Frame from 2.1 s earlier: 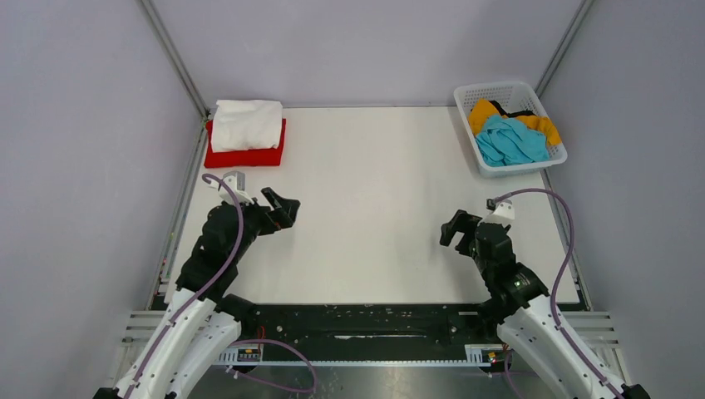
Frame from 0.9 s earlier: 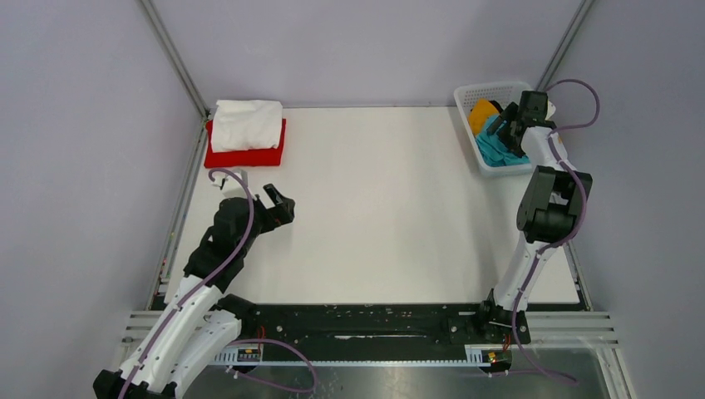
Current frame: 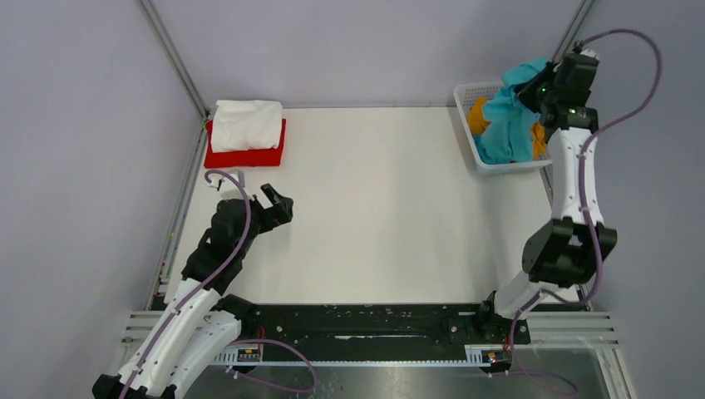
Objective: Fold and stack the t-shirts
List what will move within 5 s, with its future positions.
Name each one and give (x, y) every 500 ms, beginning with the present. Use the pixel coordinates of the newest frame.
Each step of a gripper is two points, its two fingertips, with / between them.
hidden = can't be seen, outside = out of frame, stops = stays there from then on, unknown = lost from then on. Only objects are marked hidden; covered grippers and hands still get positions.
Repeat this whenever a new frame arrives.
teal t-shirt: (512, 115) (417, 105) (372, 213) (374, 229) (374, 229) (374, 229) (374, 229) (373, 227) (369, 215) (361, 215) (353, 240)
robot's left gripper: (261, 209)/(290, 199) (258, 214)/(285, 200) (257, 227)/(282, 210) (299, 260)/(324, 251) (335, 222)/(360, 217) (351, 219)/(366, 217) (363, 219)/(363, 219) (359, 206)/(360, 206) (289, 157)/(290, 156) (201, 156)/(201, 156) (184, 122)/(185, 122)
robot's right gripper: (518, 89)/(518, 89) (428, 74)/(428, 74) (416, 199)/(441, 208) (433, 212)/(460, 220) (416, 228)/(441, 234) (411, 227)/(434, 233) (410, 227)/(431, 233) (423, 230)/(423, 230) (479, 184)/(479, 184) (534, 187)/(534, 187) (559, 152)/(559, 152)

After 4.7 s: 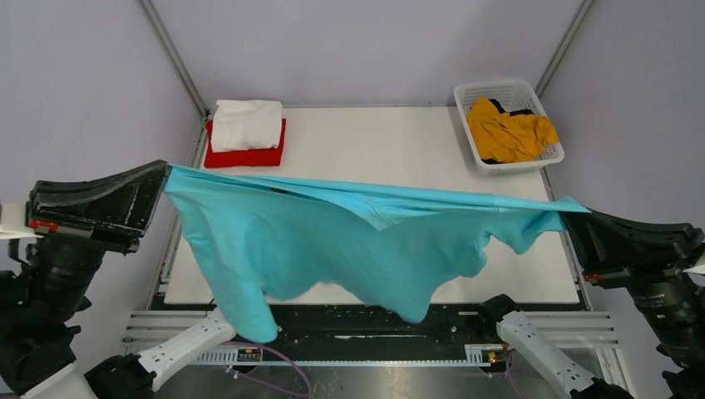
teal t-shirt: (350, 235) (355, 246) (359, 254) (359, 253) (361, 248) (370, 231) (380, 228) (381, 228) (379, 228) (368, 226) (363, 225)
robot's left gripper: (163, 155)/(164, 156) (239, 83)/(240, 82) (267, 164)/(297, 158) (294, 172)/(321, 164) (299, 200)/(325, 190) (316, 232)/(340, 218) (371, 281)/(398, 274) (331, 218)/(360, 209) (318, 213)/(346, 204) (278, 203)/(304, 189) (267, 190)/(293, 174)
robot's right gripper: (564, 195)/(564, 195) (508, 112)/(508, 112) (413, 160)/(440, 157) (398, 207)/(427, 211) (383, 233)/(411, 239) (376, 183)/(401, 192) (355, 166)/(380, 170) (393, 196)/(423, 198) (399, 233)/(427, 238) (412, 227)/(439, 237) (420, 225)/(447, 235)

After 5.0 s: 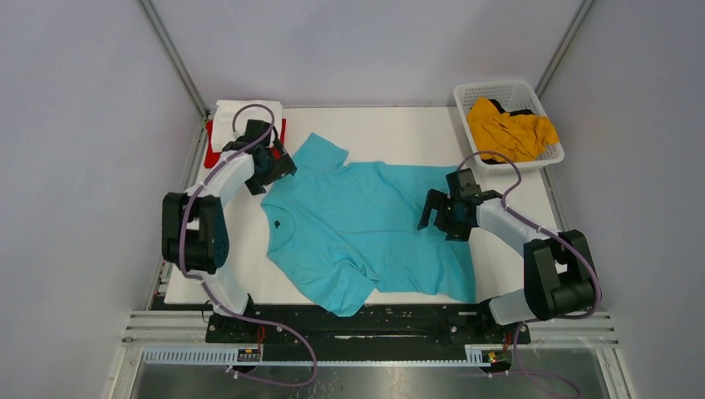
teal t-shirt: (363, 225) (363, 225) (366, 212) (368, 201) (369, 194) (369, 194) (369, 194) (368, 195) (364, 199) (361, 203) (361, 209)
robot's left gripper: (266, 190)/(292, 175) (305, 216)/(332, 205) (310, 194)/(335, 181) (307, 175)/(332, 164) (312, 226)/(342, 222) (310, 268)/(336, 268) (324, 269)/(332, 269) (325, 271)/(325, 271) (304, 288)/(305, 288) (296, 294)/(297, 294) (295, 308)/(296, 308)
robot's right gripper: (419, 226)/(446, 236) (414, 215)/(439, 226) (412, 194)/(434, 209) (415, 175)/(437, 190) (442, 206)/(467, 221) (440, 225)/(464, 241) (443, 228)/(468, 243) (448, 236)/(471, 252) (449, 256)/(470, 272) (457, 261)/(461, 264) (466, 277)/(466, 277)

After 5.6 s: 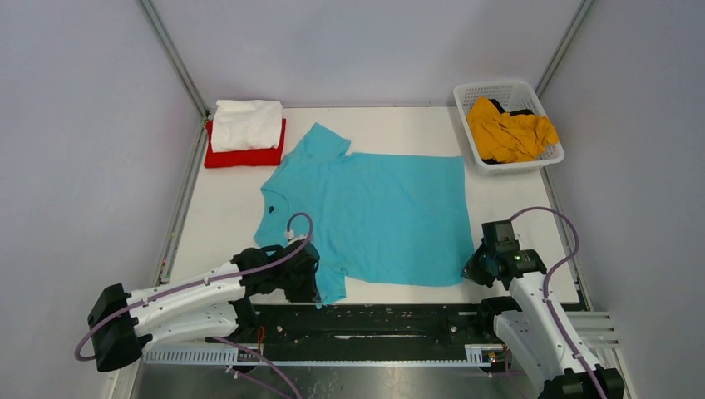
teal t-shirt: (361, 215) (363, 205) (364, 197) (365, 194) (365, 194) (365, 194) (362, 213) (364, 228) (365, 238) stops
robot's left gripper: (318, 299)/(319, 299) (309, 234)/(310, 234) (296, 206)/(297, 206) (294, 187)/(295, 186) (282, 177)/(310, 168) (297, 224)/(323, 210) (291, 242)/(315, 228) (282, 274)/(307, 256) (283, 280)/(308, 262) (278, 246)/(304, 229) (294, 154)/(324, 146)
robot's right gripper: (464, 274)/(464, 274) (462, 248)/(462, 248) (469, 229)/(469, 229) (466, 216)/(466, 216) (457, 192)/(482, 210) (418, 214)/(443, 228) (421, 233)/(445, 248) (429, 258)/(455, 274) (434, 265)/(460, 281) (436, 240)/(462, 255) (434, 235)/(461, 247)

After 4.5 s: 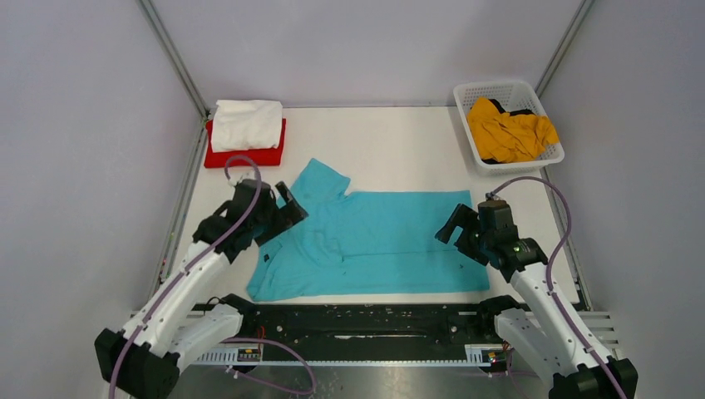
robot's left gripper: (279, 231)/(306, 214) (297, 145)/(326, 139) (297, 158)/(321, 153) (312, 160)/(320, 159) (318, 162)/(318, 162) (316, 168)/(316, 168) (322, 173)/(322, 173) stops
robot's right gripper: (436, 235)/(462, 250) (433, 234)/(460, 247) (432, 233)/(458, 245) (432, 233)/(458, 245) (435, 234)/(462, 246) (449, 204)/(475, 218) (451, 181)/(475, 190) (454, 188)/(478, 189) (451, 192)/(472, 190) (448, 173)/(459, 154) (460, 206)/(464, 190)

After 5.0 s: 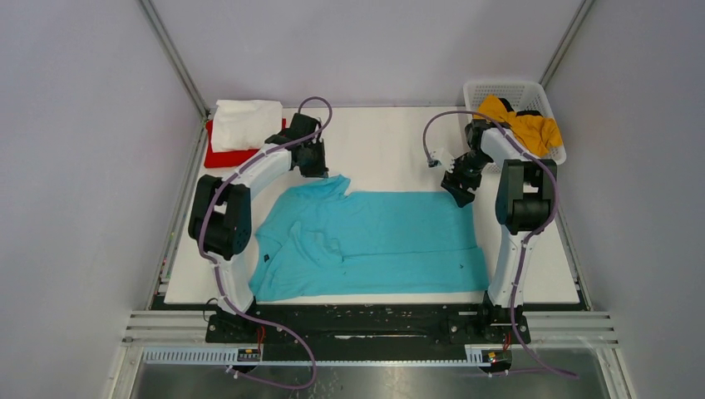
teal t-shirt: (365, 240) (365, 240) (365, 240) (365, 240) (366, 242) (367, 245) (368, 251) (369, 256) stops
robot's left gripper: (326, 175)/(327, 175) (325, 175)/(326, 175) (326, 177)/(326, 177) (326, 176)/(327, 176) (325, 186)/(325, 186) (319, 199)/(319, 199) (301, 213)/(302, 213) (281, 233)/(282, 233) (275, 249)/(276, 248) (272, 263)/(273, 262) (262, 274)/(284, 253)
robot's right gripper: (459, 206)/(463, 190) (463, 202)/(465, 195) (463, 199)/(464, 196) (465, 198)/(465, 197) (463, 196)/(463, 196) (456, 199)/(456, 199) (474, 206)/(474, 206) (479, 204)/(479, 204) (478, 221)/(478, 221) (476, 252)/(495, 227) (477, 201)/(514, 199)

